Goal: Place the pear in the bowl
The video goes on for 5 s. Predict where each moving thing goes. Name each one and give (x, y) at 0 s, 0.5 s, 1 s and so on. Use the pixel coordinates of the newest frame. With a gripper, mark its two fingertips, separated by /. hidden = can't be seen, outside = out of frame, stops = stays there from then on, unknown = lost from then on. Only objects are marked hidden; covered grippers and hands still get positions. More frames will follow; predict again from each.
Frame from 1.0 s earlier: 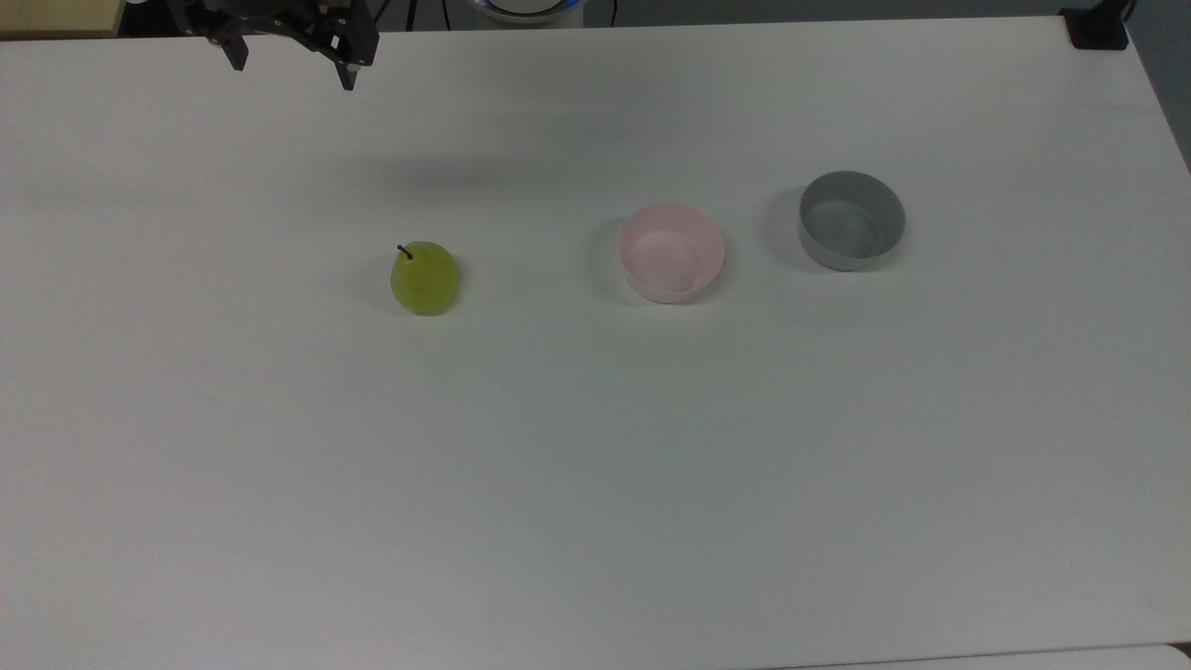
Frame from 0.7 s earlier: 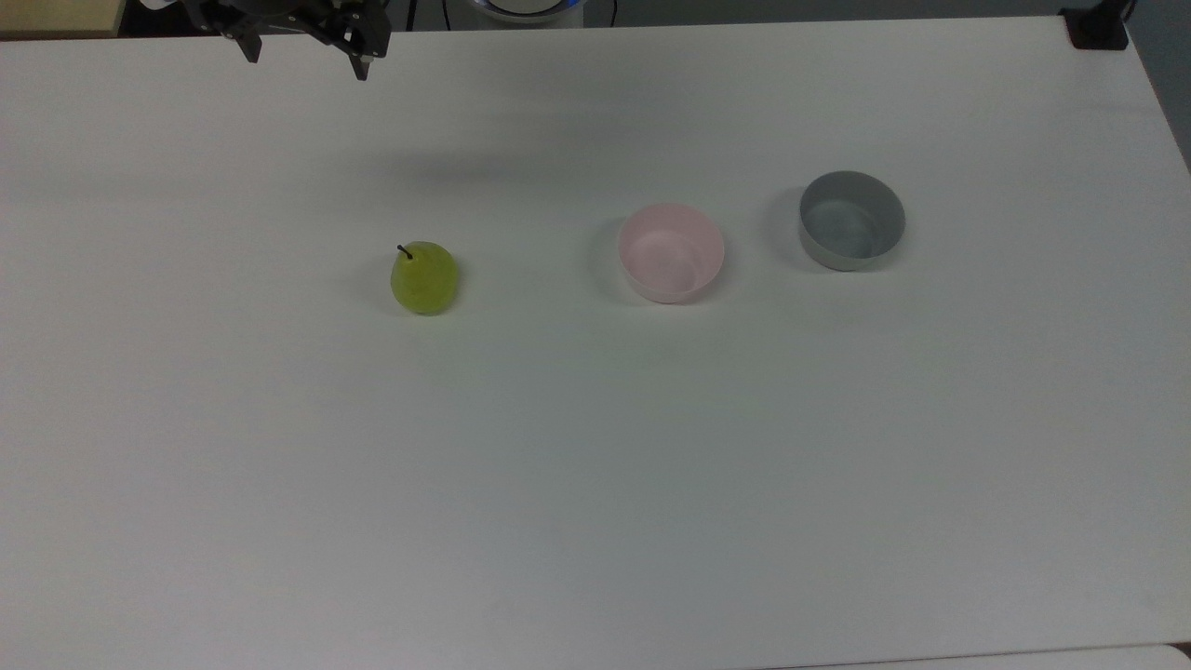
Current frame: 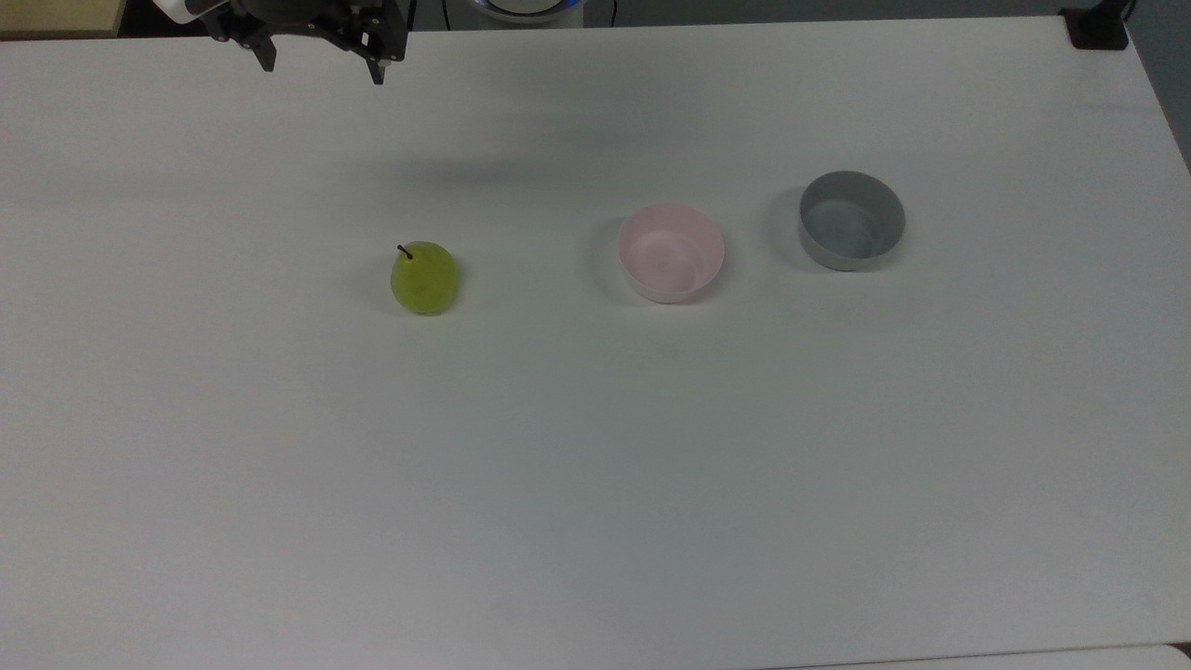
green pear: (424, 277) (424, 277) (424, 277) (424, 277) (417, 274) (401, 267) (354, 207) (386, 203) (562, 210) (687, 211) (688, 230)
gripper: (281, 67)/(380, 79) (294, 110)/(391, 120) (339, 210)/(425, 214) (379, 253)/(458, 252) (392, 259)/(452, 257) (385, 257)/(445, 256) (328, 193)/(397, 197) (351, 188)/(421, 191) (530, 200)/(599, 195) (653, 198)/(716, 188) (662, 215)/(721, 205)

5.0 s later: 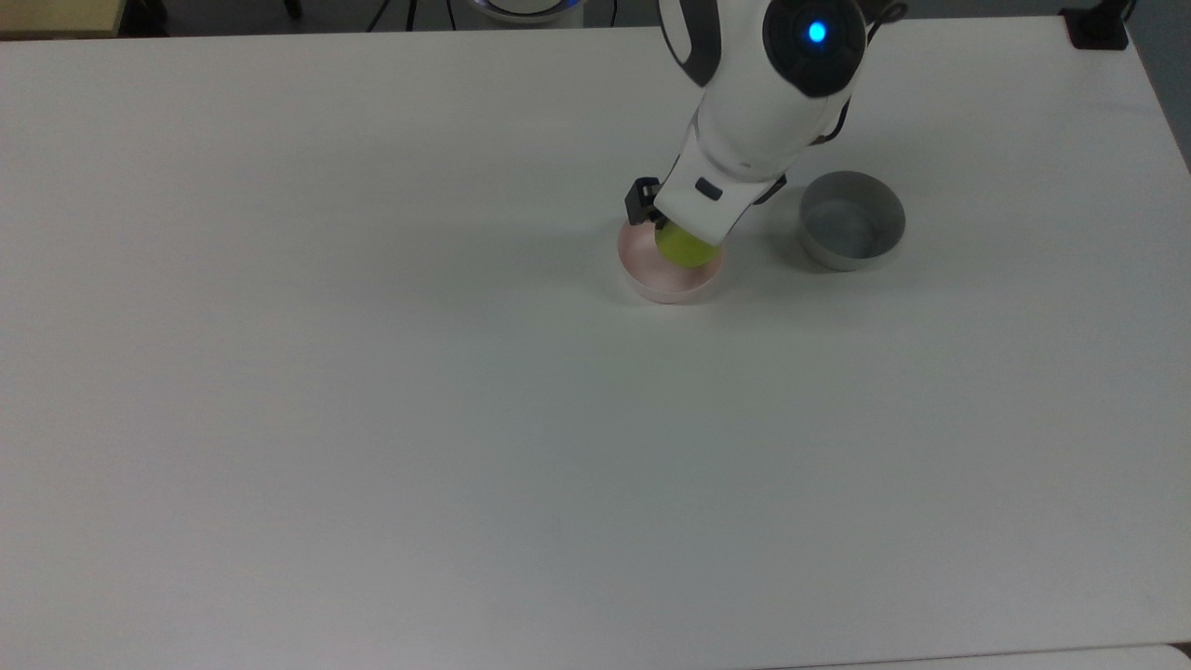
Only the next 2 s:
green pear: (689, 231) (673, 250) (663, 261) stops
gripper: (661, 215)/(720, 205) (654, 225)/(710, 216) (645, 226)/(720, 214) (635, 198)/(715, 186) (495, 135)/(589, 131)

